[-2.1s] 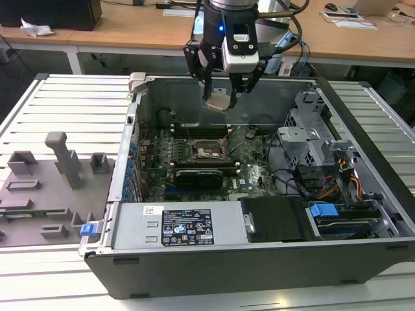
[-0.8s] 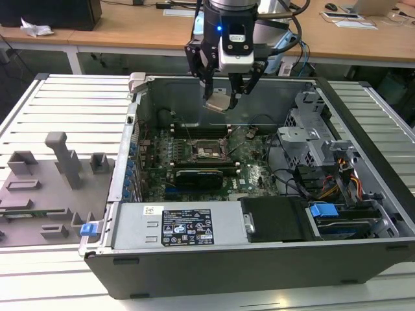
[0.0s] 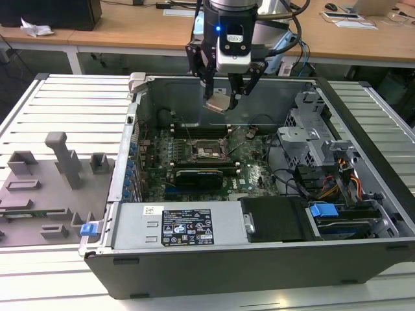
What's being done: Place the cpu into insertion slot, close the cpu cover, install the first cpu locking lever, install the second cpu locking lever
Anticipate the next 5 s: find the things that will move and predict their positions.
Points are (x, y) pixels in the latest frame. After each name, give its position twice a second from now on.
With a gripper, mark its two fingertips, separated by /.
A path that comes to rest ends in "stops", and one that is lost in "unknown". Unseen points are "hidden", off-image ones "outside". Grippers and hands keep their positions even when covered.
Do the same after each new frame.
square silver CPU: (219, 102) (219, 103) (219, 103) (219, 103) (219, 104) (219, 105) (219, 106) (218, 108) stops
gripper: (231, 108)/(210, 100) (231, 108)/(210, 100) (231, 109)/(211, 100) (231, 109)/(211, 100) (231, 110)/(212, 100) (231, 111)/(212, 101) (230, 112)/(212, 102) (230, 115)/(212, 105) stops

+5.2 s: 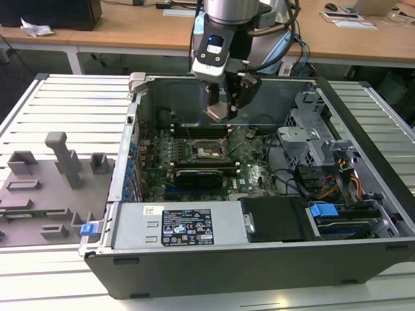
square silver CPU: (219, 111) (219, 112) (219, 113) (219, 114) (219, 114) (219, 116) (219, 117) (219, 119) (217, 123) (216, 127) (216, 129)
gripper: (229, 118)/(214, 106) (229, 119)/(215, 107) (229, 120)/(216, 108) (229, 121)/(216, 109) (229, 122)/(216, 109) (228, 123)/(216, 110) (228, 125)/(216, 112) (228, 127)/(216, 114) (227, 131)/(217, 118) (225, 135)/(216, 121) (224, 138)/(217, 124)

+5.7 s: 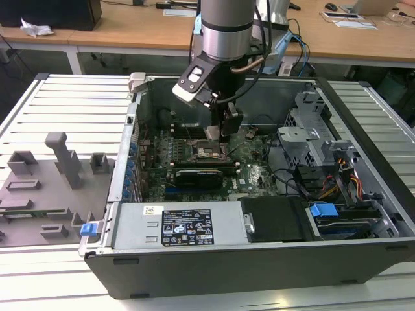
square silver CPU: (215, 133) (215, 134) (215, 135) (214, 137) (214, 138) (214, 139) (213, 141) (213, 143) stops
gripper: (223, 142)/(216, 127) (223, 143)/(216, 129) (222, 145)/(216, 131) (222, 147)/(215, 132) (222, 148)/(215, 134) (221, 149)/(215, 135) (221, 151)/(214, 136) (220, 152)/(214, 138) stops

